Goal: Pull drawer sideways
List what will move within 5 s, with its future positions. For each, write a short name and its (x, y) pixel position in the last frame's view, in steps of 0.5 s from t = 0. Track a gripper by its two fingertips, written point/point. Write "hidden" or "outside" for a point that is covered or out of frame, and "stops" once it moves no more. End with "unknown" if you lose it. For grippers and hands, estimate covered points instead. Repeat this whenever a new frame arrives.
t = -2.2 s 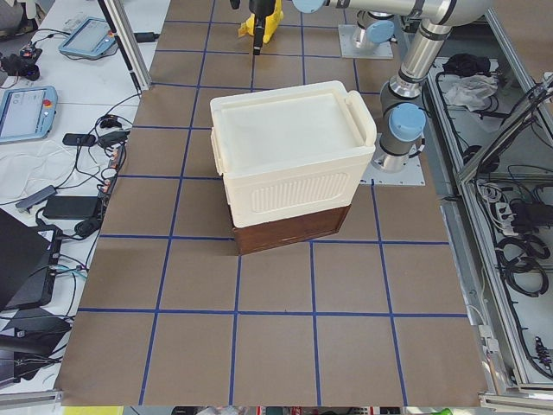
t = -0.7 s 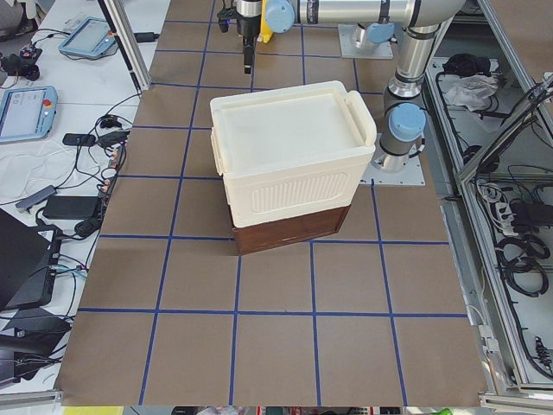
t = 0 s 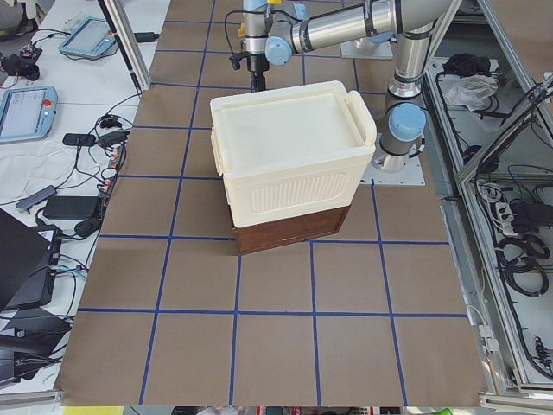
black robot gripper: (261, 105)/(258, 96) (261, 124)/(259, 114) (262, 142)/(259, 132) (263, 150)/(260, 141) (264, 154)/(261, 145) (264, 158)/(262, 148) stops

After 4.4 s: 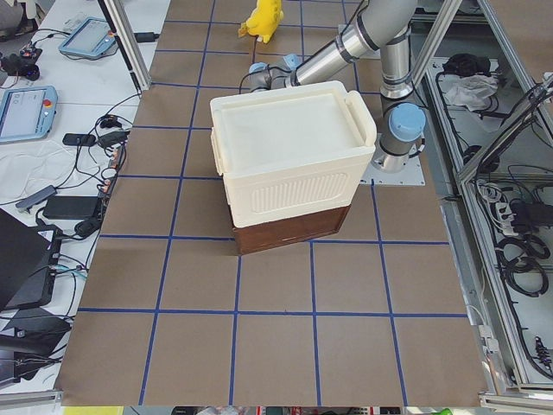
black robot gripper: (264, 158)/(262, 149) (264, 157)/(263, 150) (264, 155)/(263, 151) (264, 154)/(264, 151) (264, 153)/(264, 151) (264, 152)/(264, 149) (264, 151)/(264, 148) (265, 148)/(265, 145) (267, 144)/(266, 142) (267, 141)/(266, 138) (266, 138)/(265, 135)

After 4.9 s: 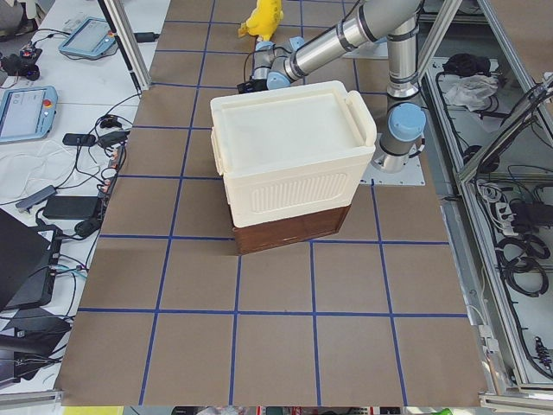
black robot gripper: (266, 138)/(265, 136) (266, 138)/(264, 133) (266, 138)/(264, 131) (265, 137)/(263, 128) (265, 134)/(262, 124) (264, 130)/(261, 120) (266, 117)/(264, 107) (270, 94)/(269, 85) (274, 72)/(274, 63) (276, 61)/(276, 51) (274, 62)/(275, 52)

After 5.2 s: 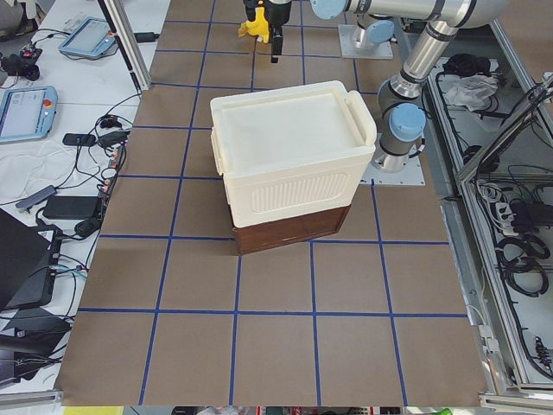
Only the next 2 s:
black robot gripper: (274, 62)/(275, 53) (264, 61)/(265, 51) (260, 61)/(261, 52) stops

